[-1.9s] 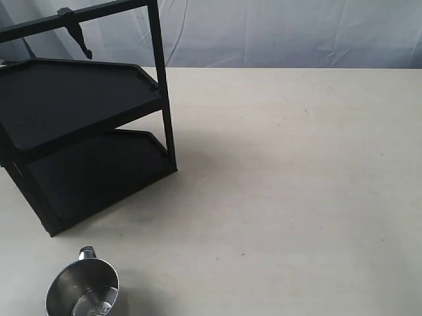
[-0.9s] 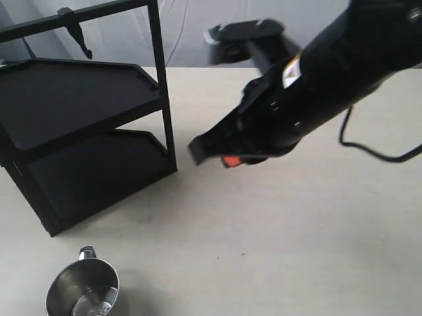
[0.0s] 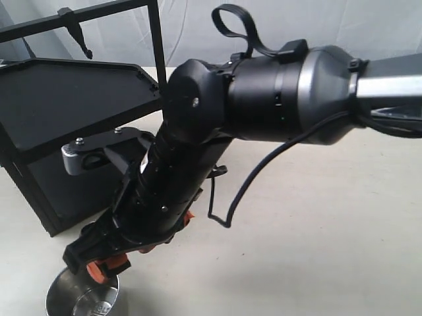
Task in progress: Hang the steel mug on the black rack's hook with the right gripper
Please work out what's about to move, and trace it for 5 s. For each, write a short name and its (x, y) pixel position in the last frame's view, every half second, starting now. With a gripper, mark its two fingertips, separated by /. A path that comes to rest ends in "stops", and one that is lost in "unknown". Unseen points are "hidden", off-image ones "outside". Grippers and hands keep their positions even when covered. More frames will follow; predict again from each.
steel mug: (84, 289) (84, 289) (89, 293) (98, 299) (75, 228) (73, 140) (85, 112) (84, 101) (83, 101) (92, 87) (104, 80)
robot's right gripper: (92, 279)/(140, 247) (94, 296)/(139, 264) (100, 296)/(132, 274) (118, 288)/(121, 287) (102, 211)/(104, 209) (103, 114)/(105, 113) (122, 96)/(123, 96) (115, 90)/(116, 91) (116, 91)/(117, 91) (116, 85)/(117, 85) (136, 75)/(137, 75)

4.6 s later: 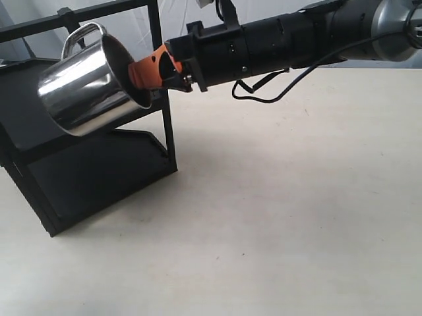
steel mug: (94, 84) (106, 80) (107, 92) (107, 102) (105, 99) (107, 99) stops
robot's right gripper: (124, 79)/(125, 80) (136, 75)/(137, 75) (136, 89)/(137, 89) (137, 98)/(144, 101) (137, 97)/(145, 102) (136, 96)/(148, 101) (140, 107)/(154, 111) (174, 75)/(184, 78) outside outside outside

